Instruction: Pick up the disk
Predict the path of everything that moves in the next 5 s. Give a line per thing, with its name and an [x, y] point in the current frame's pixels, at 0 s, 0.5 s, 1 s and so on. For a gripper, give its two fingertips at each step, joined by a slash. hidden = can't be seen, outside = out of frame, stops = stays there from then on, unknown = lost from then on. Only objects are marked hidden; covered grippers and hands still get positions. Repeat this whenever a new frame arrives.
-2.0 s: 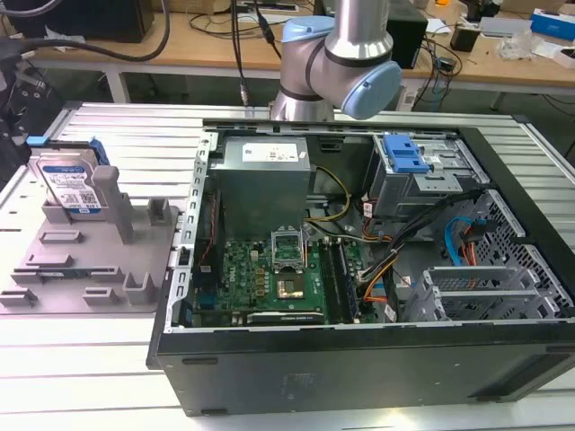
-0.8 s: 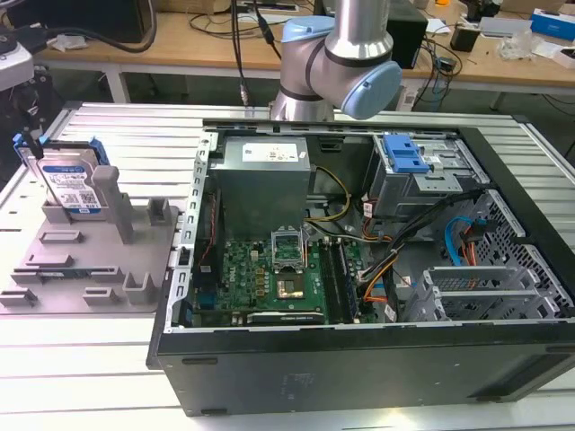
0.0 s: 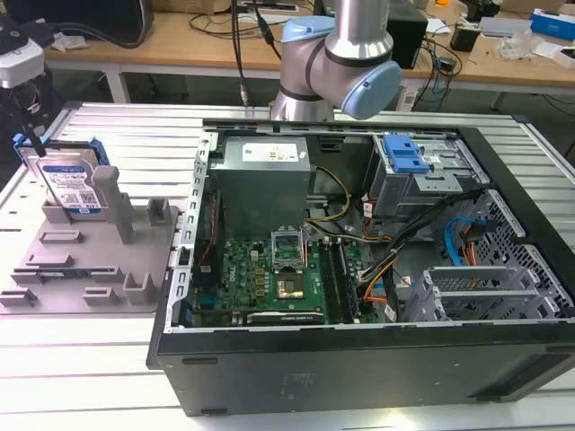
robot gripper: [41, 156]/[45, 137] [39, 155]/[43, 138] [38, 154]/[42, 138] [36, 153]/[40, 139] [34, 153]/[39, 139] [33, 154]/[39, 139] [32, 154]/[38, 139] [31, 154]/[38, 139] [31, 154]/[38, 139] [33, 151]/[39, 137] [31, 148]/[42, 135]

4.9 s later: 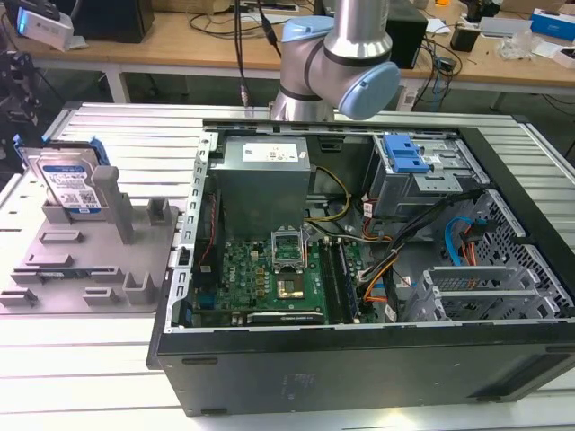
robot gripper: [33, 145]/[41, 135] [23, 160]/[47, 135] [28, 150]/[53, 127] [32, 138]/[58, 119] [27, 134]/[54, 113] [22, 135]/[49, 113] [16, 137]/[44, 116] [16, 138]/[43, 117] [15, 139]/[42, 118] stops

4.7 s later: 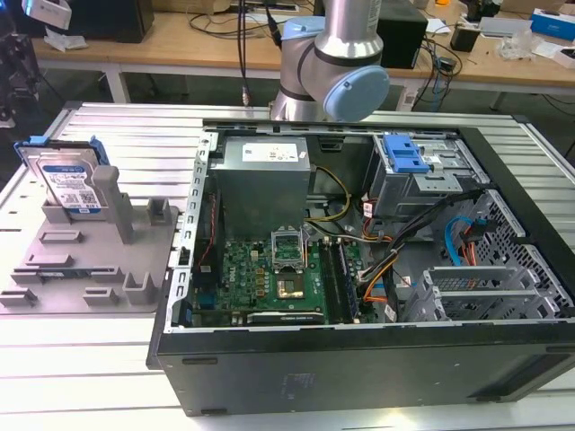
robot gripper: [15, 141]/[42, 119] [17, 144]/[43, 122] [18, 147]/[44, 125] [21, 150]/[46, 128] [25, 153]/[48, 132] [27, 156]/[49, 134] [29, 158]/[50, 137] [31, 161]/[51, 139] [33, 163]/[53, 142] stops

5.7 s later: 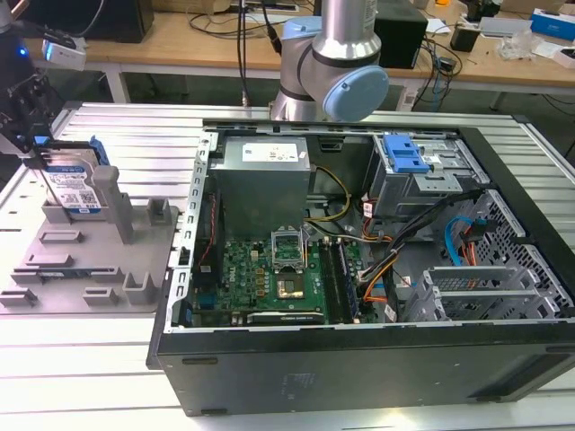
hard disk in blue caddy: [71, 180] [71, 180] [71, 180] [71, 180] [71, 180] [71, 180] [71, 180] [71, 180] [71, 179] [70, 177] [67, 166]
robot gripper: [36, 169]/[55, 147] [37, 170]/[55, 148] [37, 170]/[55, 148] [37, 170]/[55, 149] [38, 171]/[55, 149] [39, 170]/[53, 153] [41, 170]/[50, 157] [41, 170]/[50, 157] [41, 169]/[50, 156] [39, 166]/[48, 153] [33, 155]/[43, 142]

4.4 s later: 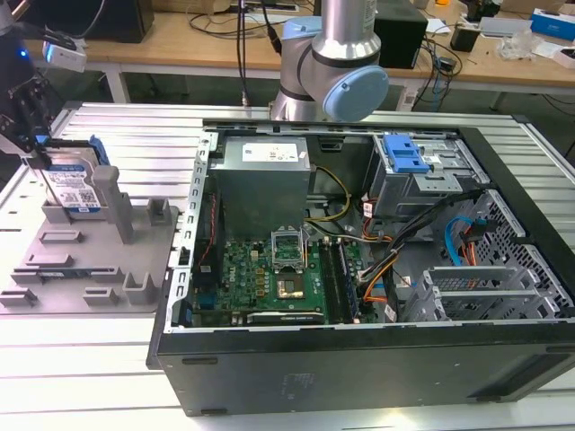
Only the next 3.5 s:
hard disk in blue caddy: [71, 179] [68, 168] [63, 156] [56, 141] [49, 127] [40, 107] [30, 85] [21, 67]
robot gripper: [40, 168]/[49, 155] [34, 157]/[44, 144] [27, 144]/[37, 131] [18, 127]/[27, 114] [8, 110]/[18, 97] outside outside outside

